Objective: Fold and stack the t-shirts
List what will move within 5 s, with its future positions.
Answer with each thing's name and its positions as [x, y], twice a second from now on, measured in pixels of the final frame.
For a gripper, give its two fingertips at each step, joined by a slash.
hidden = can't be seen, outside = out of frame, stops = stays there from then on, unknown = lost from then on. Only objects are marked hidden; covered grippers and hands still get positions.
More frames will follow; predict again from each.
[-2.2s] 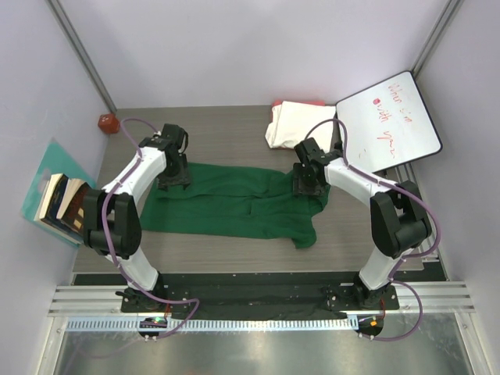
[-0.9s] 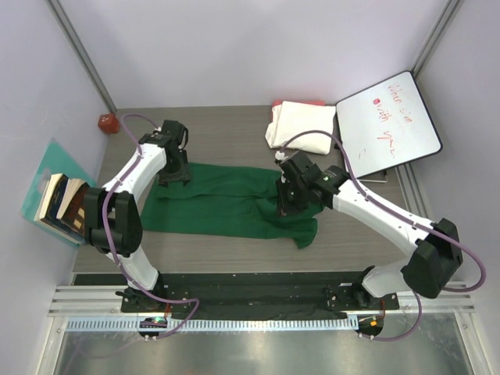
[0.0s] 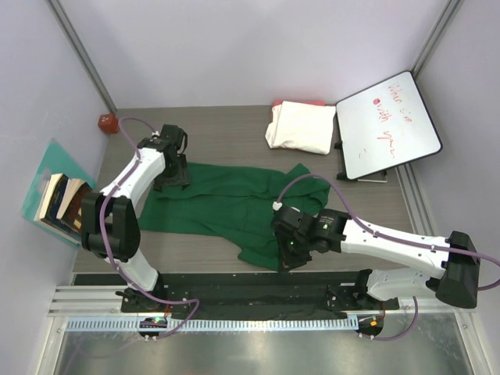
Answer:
robot's left gripper: [163, 190]/[182, 188] [153, 211]/[172, 207] [149, 218]/[168, 214] [146, 224]/[158, 221] [142, 225]/[156, 221] [135, 226]/[149, 220] [135, 220]/[149, 214] [140, 219]/[146, 217] [143, 219]/[143, 219] [142, 201]/[149, 197] [151, 200]/[159, 196]
robot's right gripper: [281, 269]/[281, 268] [284, 264]/[284, 264] [285, 255]/[286, 255] [284, 255]/[284, 255] [285, 253]/[285, 253] [290, 247]/[290, 247] [289, 249]/[289, 249] [288, 248]/[289, 248] [290, 247]/[290, 247] [300, 262]/[300, 262] [288, 247]/[298, 246]

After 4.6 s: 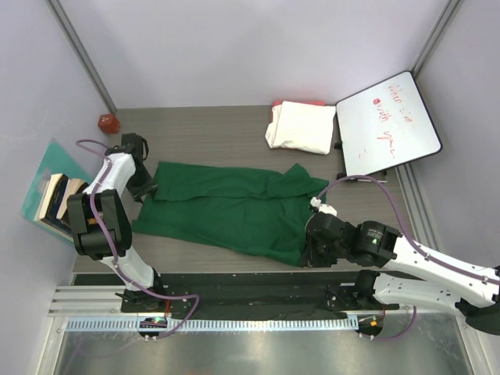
robot's left gripper: [144, 201]/[151, 197] [153, 200]/[161, 196] [168, 186]/[177, 183] [176, 184]/[178, 183] [170, 183]/[174, 181] [166, 184]/[173, 181] stops
robot's right gripper: [301, 263]/[302, 263] [283, 240]/[295, 238] [299, 168]/[309, 169] [295, 184]/[295, 184] [291, 178]/[291, 178] [285, 157]/[285, 157] [291, 161]/[296, 161] [270, 132]/[285, 132] [273, 151]/[281, 151] [278, 159]/[291, 160] [275, 151]/[289, 153]

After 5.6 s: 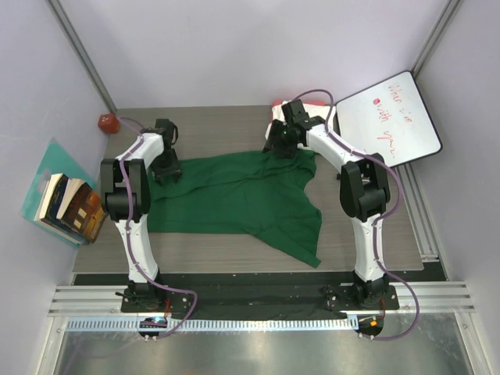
robot's right gripper: [263, 152]/[277, 157] [270, 161]/[270, 161] [276, 191]/[276, 191] [275, 209]/[285, 209] [297, 171]/[306, 172] [301, 179]/[301, 179] [304, 169]/[304, 169] [301, 165]/[305, 166] [297, 163]/[304, 165] [274, 171]/[282, 172] [280, 180]/[288, 181]

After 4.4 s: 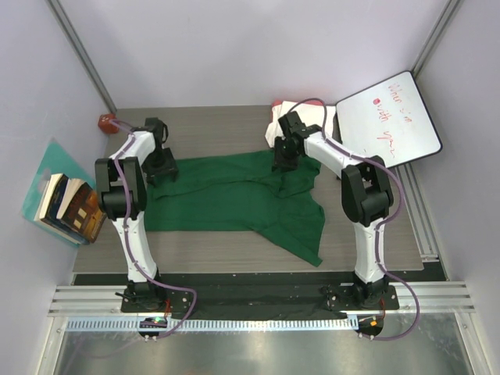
robot's right gripper: [274, 169]/[282, 171] [279, 180]/[287, 181] [278, 179]/[288, 181] [275, 186]/[275, 186] [255, 201]/[257, 201] [262, 207]/[271, 206] [298, 165]/[306, 166] [300, 188]/[308, 189] [303, 200]/[310, 200] [298, 161]/[305, 161] [300, 170]/[300, 170]

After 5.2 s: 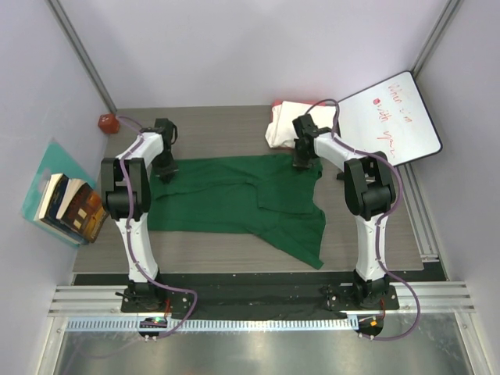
robot's left gripper: [165, 182]/[166, 182] [151, 184]/[166, 179] [148, 180]/[166, 173] [142, 178]/[162, 169] [150, 197]/[170, 189] [151, 198]/[171, 191] [151, 199]/[171, 192] [152, 199]/[172, 192] stops
robot's right gripper: [301, 170]/[301, 170] [302, 162]/[302, 162] [302, 160]/[311, 161] [283, 194]/[296, 195] [283, 225]/[299, 225] [281, 226]/[297, 226] [283, 231]/[292, 231] [283, 231]/[293, 230] [284, 228]/[295, 226] [288, 229]/[290, 229] [289, 229]/[289, 229]

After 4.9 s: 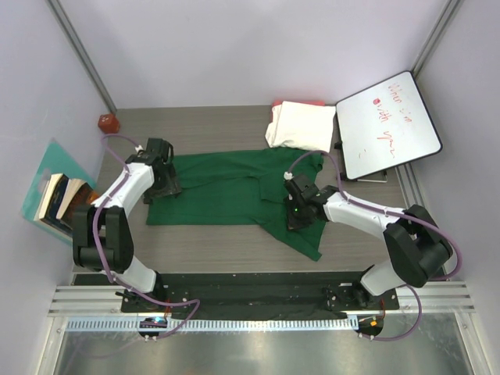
robot's left gripper: [154, 202]/[174, 196] [147, 211]/[171, 204] [150, 221]/[171, 213] [153, 223]/[170, 217] [145, 224]/[162, 216] [144, 216]/[161, 208] [146, 219]/[160, 213] [147, 217]/[155, 214] [149, 214]/[149, 214] [145, 209]/[146, 209] [139, 206]/[140, 205]
robot's right gripper: [289, 228]/[289, 228] [289, 226]/[289, 226] [289, 223]/[289, 223] [288, 225]/[288, 225] [288, 225]/[288, 225] [288, 225]/[288, 225] [288, 225]/[288, 225] [288, 225]/[288, 225] [291, 224]/[291, 224] [294, 212]/[294, 212] [294, 195]/[294, 195]

